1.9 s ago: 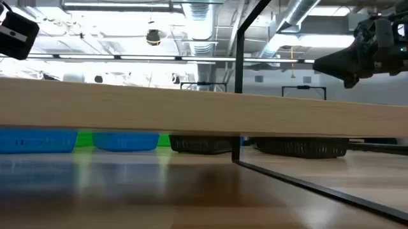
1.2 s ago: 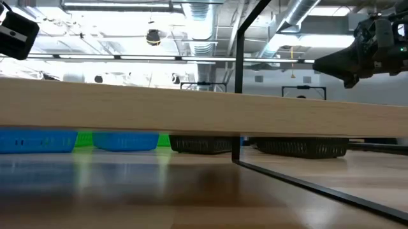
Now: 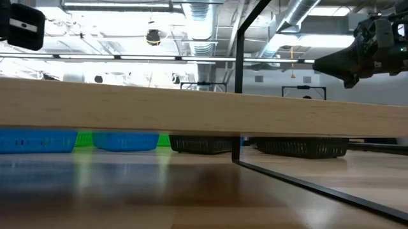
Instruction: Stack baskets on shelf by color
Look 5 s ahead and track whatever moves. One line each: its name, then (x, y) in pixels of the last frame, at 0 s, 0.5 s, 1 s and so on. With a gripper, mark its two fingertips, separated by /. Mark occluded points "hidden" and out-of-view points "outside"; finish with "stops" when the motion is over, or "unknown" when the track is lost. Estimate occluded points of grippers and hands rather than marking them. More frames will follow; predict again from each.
left gripper: outside outside outside (91, 9)/(87, 3) (103, 26)/(106, 12) (127, 33)/(134, 26) (122, 55)/(133, 54) (95, 87)/(107, 88) (93, 106)/(112, 107) (91, 117)/(112, 118) (94, 122)/(113, 123)

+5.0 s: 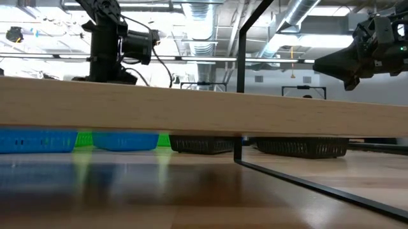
blue plastic basket: (126, 135) (126, 135) (126, 135) (126, 135) (131, 135) (133, 111) (134, 87) (175, 34) (189, 32) (202, 28) (214, 16)
left gripper: (94, 122)/(113, 123) (107, 119)/(125, 121) (112, 122)/(127, 124) (122, 128)/(128, 129) (124, 128)/(127, 129) (126, 102)/(128, 103) (127, 77)/(130, 77) (156, 37)/(160, 37) (158, 44)/(163, 44) (163, 42)/(168, 42) (177, 22)/(182, 22)

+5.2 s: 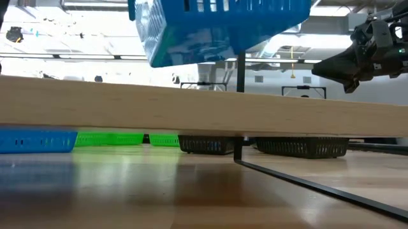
blue plastic basket: (218, 11) (185, 33) (242, 32) (254, 34) stops
left gripper: (182, 14)/(187, 14) (178, 37)/(184, 37) (194, 51)/(200, 51) (188, 60)/(202, 66) (151, 53)/(168, 48) (111, 74)/(130, 70) (74, 104)/(93, 103) (63, 111)/(87, 111) (60, 112)/(89, 113) (56, 113)/(91, 114) (59, 121)/(96, 122)

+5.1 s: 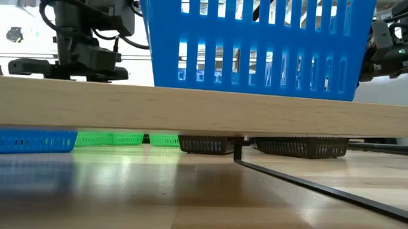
blue plastic basket: (33, 134) (35, 134) (35, 133) (50, 130) (102, 113) (170, 44) (194, 4) (207, 0) (208, 3) (219, 10) (236, 15)
left gripper: (60, 122)/(97, 124) (68, 127)/(91, 128) (74, 130)/(79, 131) (83, 123)/(87, 123) (115, 90)/(118, 90) (158, 29)/(161, 29) (180, 0)/(184, 0) outside outside outside (192, 22)/(196, 22)

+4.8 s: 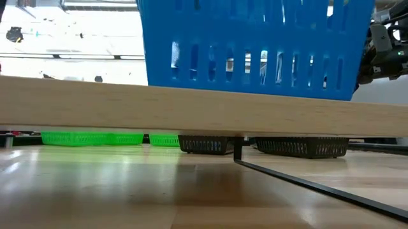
blue plastic basket: (233, 14) (240, 17) (245, 19) (246, 19) (250, 20) (252, 23) (254, 27) stops
left gripper: (193, 18)/(198, 18) (190, 27)/(194, 27) (187, 35)/(192, 35) (188, 36)/(193, 36) (191, 43)/(197, 43) (193, 52)/(199, 52) (190, 64)/(210, 63) (196, 76)/(218, 75) (189, 99)/(211, 99) (178, 117)/(199, 117) (177, 118)/(197, 118)

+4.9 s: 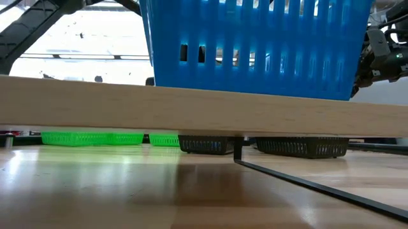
left gripper: (175, 121)/(195, 121) (185, 105)/(203, 105) (188, 114)/(204, 114) (186, 112)/(202, 112) (186, 101)/(202, 101) (192, 101)/(207, 101) (196, 107)/(211, 107) (200, 115)/(213, 115) (203, 122)/(215, 122) stops
right gripper: (311, 83)/(312, 77) (311, 83)/(312, 77) (311, 83)/(312, 77) (311, 83)/(312, 77) (311, 72)/(312, 66) (305, 62)/(306, 56) (301, 63)/(303, 57) (301, 68)/(302, 61) stops

